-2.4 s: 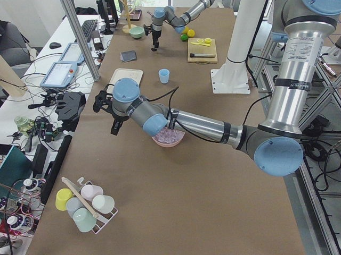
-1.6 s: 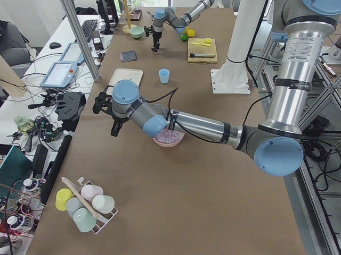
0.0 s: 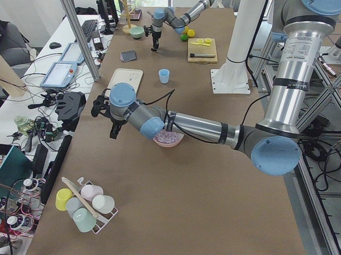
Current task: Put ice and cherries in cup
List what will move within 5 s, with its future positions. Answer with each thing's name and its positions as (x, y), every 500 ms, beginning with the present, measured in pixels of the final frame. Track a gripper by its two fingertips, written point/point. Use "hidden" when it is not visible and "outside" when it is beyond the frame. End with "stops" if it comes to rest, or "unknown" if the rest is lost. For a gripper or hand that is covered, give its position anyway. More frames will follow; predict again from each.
small dark cherry: (153, 49) (152, 50) (150, 49) (147, 45) (144, 42) (147, 48) (155, 60) (159, 65) (163, 70) hidden hidden
robot's left gripper: (115, 135)/(122, 118) (114, 135)/(121, 118) (111, 133)/(118, 116) (111, 134)/(118, 117) (111, 135)/(118, 118) (112, 135)/(119, 119) (111, 138)/(118, 122) (111, 140)/(118, 123) stops
robot's right gripper: (154, 51)/(153, 47) (154, 50)/(154, 49) (151, 45)/(150, 44) (146, 36)/(146, 35) (143, 36)/(142, 35) (146, 42)/(145, 41) (156, 56)/(155, 55) (161, 62)/(160, 61) (162, 65)/(161, 64) (164, 66)/(162, 65) (166, 66)/(162, 61)

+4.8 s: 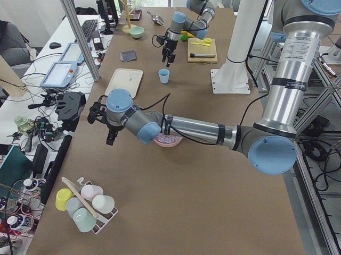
robot's left gripper: (111, 141)/(118, 125) (111, 141)/(117, 124) (107, 141)/(113, 124) (99, 142)/(104, 124) (93, 141)/(97, 122) (94, 149)/(97, 130) (95, 149)/(97, 130) (94, 146)/(97, 127) (98, 139)/(101, 122) (106, 144)/(108, 127) (108, 144)/(110, 128)
robot's right gripper: (166, 67)/(162, 63) (162, 62)/(158, 57) (151, 44)/(147, 39) (146, 29)/(145, 25) (150, 16)/(149, 12) (152, 13)/(152, 9) (153, 12)/(153, 8) (154, 8)/(156, 4) (158, 3)/outside (161, 1)/outside (161, 1)/outside

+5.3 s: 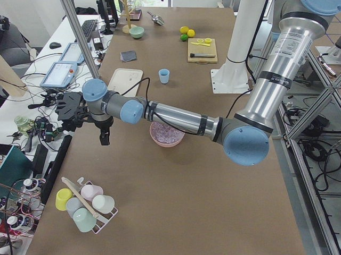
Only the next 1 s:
robot's left gripper: (107, 144)/(109, 127) (108, 149)/(110, 132) (105, 157)/(109, 140)

